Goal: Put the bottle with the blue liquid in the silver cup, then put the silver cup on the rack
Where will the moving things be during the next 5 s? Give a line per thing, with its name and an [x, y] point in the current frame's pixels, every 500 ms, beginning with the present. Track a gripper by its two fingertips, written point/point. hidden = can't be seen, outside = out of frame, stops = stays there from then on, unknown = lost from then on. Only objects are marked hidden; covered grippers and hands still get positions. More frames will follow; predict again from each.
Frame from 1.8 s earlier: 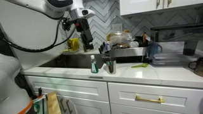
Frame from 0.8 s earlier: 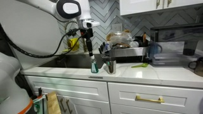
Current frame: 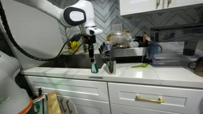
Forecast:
small bottle of blue-green liquid: [94, 65] [95, 64] [96, 63] [97, 58] [99, 52] [102, 50] [106, 51] [109, 53] [111, 56] [112, 59] [112, 62]
gripper: [93, 62]/[93, 58] [94, 63]/[94, 61] [95, 59]/[94, 58] [95, 55]/[94, 54] [97, 50]/[96, 48] [101, 43]/[100, 42] [105, 46]/[105, 43] [109, 49]/[108, 46] [110, 52]/[110, 50] [111, 55]/[111, 52] [112, 58]/[111, 55]

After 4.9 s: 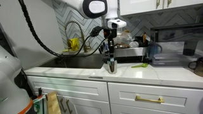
small bottle of blue-green liquid: [112, 61] [112, 62] [113, 63] [113, 64] [112, 64] [111, 61] [107, 51] [105, 42] [105, 38] [106, 43] [107, 47]
silver cup: [112, 66] [112, 66] [113, 66] [113, 65] [112, 65] [111, 62] [107, 52] [105, 43] [105, 39] [107, 44] [107, 48]
gripper: [112, 58]/[111, 55] [113, 57]/[112, 52] [113, 61]/[112, 55] [113, 64]/[112, 58] [113, 66]/[112, 61] [112, 64]/[111, 60] [108, 50]/[107, 48] [104, 37]/[102, 36] [107, 38]/[103, 37] [109, 43]/[105, 41] [109, 47]/[105, 44]

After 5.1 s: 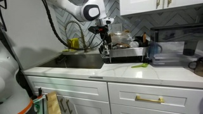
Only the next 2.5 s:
gripper: [110, 47]/[105, 45] [109, 44]/[104, 41] [106, 39]/[102, 37] [103, 37]/[103, 33] [102, 35]/[102, 32] [99, 30]/[97, 30]

